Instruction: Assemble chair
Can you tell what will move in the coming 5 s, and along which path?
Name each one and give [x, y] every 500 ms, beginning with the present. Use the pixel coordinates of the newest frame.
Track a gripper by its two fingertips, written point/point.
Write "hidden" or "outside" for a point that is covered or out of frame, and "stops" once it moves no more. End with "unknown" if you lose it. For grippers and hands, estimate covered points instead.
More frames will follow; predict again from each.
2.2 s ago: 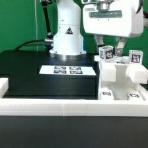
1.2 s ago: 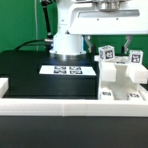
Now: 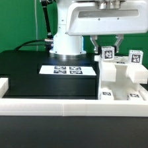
gripper: [101, 53]/[112, 52] [101, 52]/[113, 52] [102, 52]/[113, 53] [103, 52]/[112, 53] [105, 52]/[112, 53] [107, 52]/[111, 53] [109, 51]/[110, 53] [108, 51]/[114, 54] [102, 53]/[119, 55] [96, 54]/[120, 55] [100, 54]/[118, 55]

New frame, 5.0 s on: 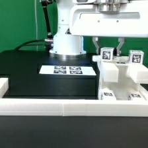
gripper: [100, 54]/[118, 55] [103, 54]/[114, 55] [105, 54]/[115, 55] [106, 54]/[114, 55] [108, 53]/[113, 55] [111, 53]/[111, 55] [112, 54]/[109, 56] [110, 52]/[114, 56] [105, 53]/[119, 55] [97, 53]/[120, 55] [98, 53]/[119, 54]

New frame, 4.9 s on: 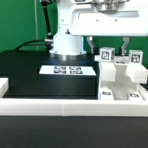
gripper: [96, 53]/[121, 54] [103, 53]/[114, 54] [104, 53]/[113, 54] [105, 53]/[111, 54] [106, 53]/[110, 54] [108, 52]/[109, 54] [111, 52]/[108, 54] [108, 51]/[109, 55] [103, 52]/[115, 56] [97, 53]/[119, 56] [96, 54]/[122, 55]

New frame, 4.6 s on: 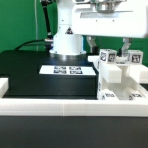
gripper: [97, 53]/[120, 56] [96, 54]/[122, 55] [95, 55]/[121, 54] [98, 56]/[118, 55] [102, 55]/[113, 55] [102, 55]/[114, 55] [103, 54]/[114, 55] [105, 54]/[114, 56] [107, 54]/[114, 56] [108, 54]/[113, 56] [108, 53]/[115, 57]

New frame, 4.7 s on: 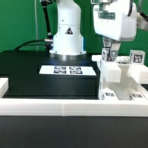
gripper: [109, 54]/[113, 56] [107, 53]/[116, 57] [102, 53]/[120, 57] [98, 55]/[123, 58] [96, 56]/[122, 57] [103, 56]/[114, 57] [103, 56]/[115, 57] [104, 56]/[115, 57] [106, 55]/[114, 57] [108, 56]/[113, 58] [110, 56]/[111, 58]

